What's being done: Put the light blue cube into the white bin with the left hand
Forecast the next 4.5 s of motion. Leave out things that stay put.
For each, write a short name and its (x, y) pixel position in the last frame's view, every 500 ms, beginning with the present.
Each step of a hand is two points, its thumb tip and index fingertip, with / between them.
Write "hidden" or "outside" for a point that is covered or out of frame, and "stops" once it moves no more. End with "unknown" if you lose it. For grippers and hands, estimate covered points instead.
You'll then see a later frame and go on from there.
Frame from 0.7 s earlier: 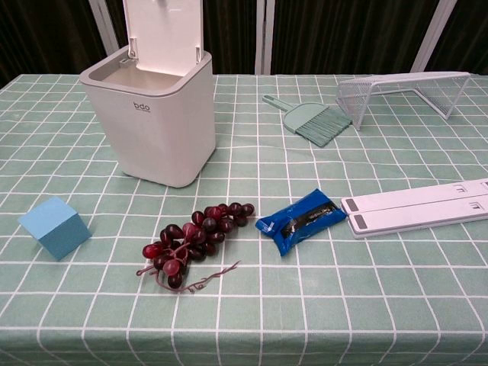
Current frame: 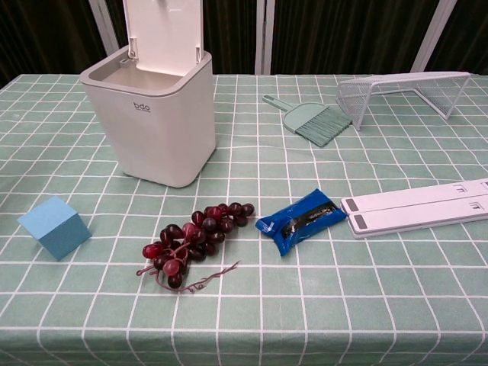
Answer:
light blue cube: (55, 227) (55, 227) (55, 227) (55, 227) (49, 224) (14, 163) hidden (115, 13) (148, 72) hidden
left robot hand: outside (21, 249)/(101, 149) (31, 252)/(99, 173) (44, 257)/(97, 203) (48, 248)/(74, 212) (11, 188)/(32, 149) outside outside (151, 24)/(172, 0) (58, 17)/(88, 0)

